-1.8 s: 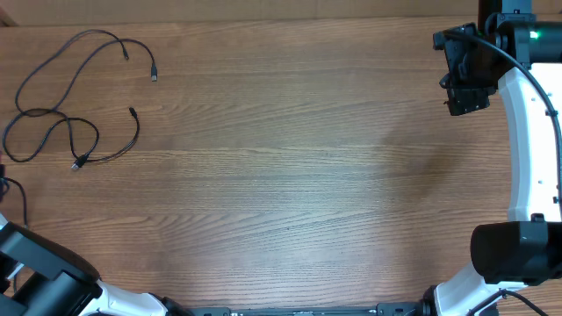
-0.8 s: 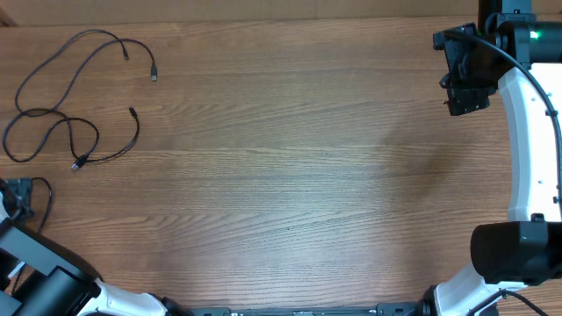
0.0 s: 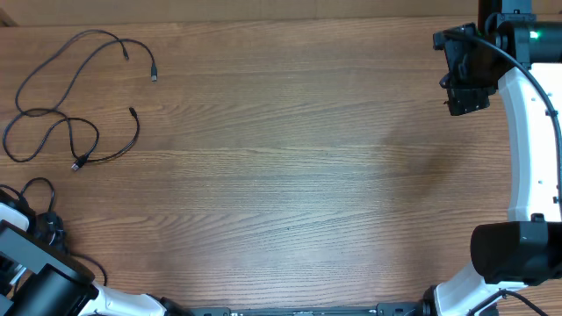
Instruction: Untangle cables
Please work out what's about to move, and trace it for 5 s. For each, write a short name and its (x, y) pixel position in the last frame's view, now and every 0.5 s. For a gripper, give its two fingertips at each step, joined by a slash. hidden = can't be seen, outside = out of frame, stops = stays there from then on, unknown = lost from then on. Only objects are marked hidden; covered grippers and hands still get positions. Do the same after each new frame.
robot's left gripper: (64, 257)/(60, 241) (60, 227)/(60, 227) (47, 242)/(41, 237) (52, 243)/(24, 210) (48, 263)/(25, 227) (18, 267)/(8, 228) (9, 229)/(34, 193) (35, 208)/(64, 187) (36, 204)/(63, 187) (38, 209)/(63, 193) (46, 201)/(51, 197)

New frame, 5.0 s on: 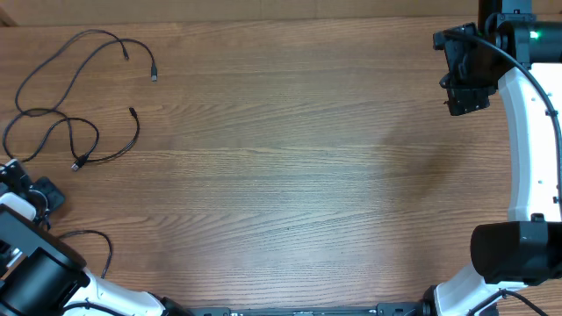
black USB cable with silver plug: (57, 248) (57, 253) (58, 257) stops
robot's left gripper: (46, 201)/(51, 197) (31, 217)/(39, 206) (29, 225)/(46, 186) (103, 165)/(117, 131) (182, 144)/(209, 127) (157, 149)/(197, 141) (175, 217)/(215, 209) (173, 222)/(213, 210) (188, 178)/(232, 190) (179, 174)/(225, 187) (158, 174)/(206, 181)

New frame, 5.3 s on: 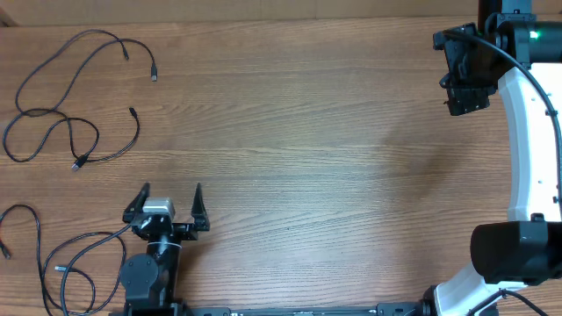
robot's right gripper: (438, 53)/(451, 101) (438, 53)/(451, 101) (438, 53)/(451, 101) (438, 53)/(451, 101) (438, 53)/(451, 101) (438, 53)/(451, 101) (439, 53)/(451, 101) (463, 67)/(479, 113) (462, 27)/(495, 74) (546, 9)/outside (504, 78)/(540, 113)

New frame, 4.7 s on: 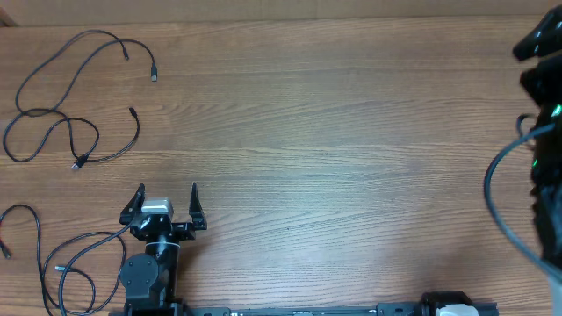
robot's right gripper: (553, 20)/outside (492, 111)/(528, 139) (460, 147)/(496, 164) (452, 161)/(491, 175) (440, 168)/(478, 183) (424, 172)/(472, 178) (416, 174)/(466, 175) (416, 174)/(466, 175) (414, 174)/(465, 174) (405, 176)/(455, 173) (401, 178)/(451, 172)

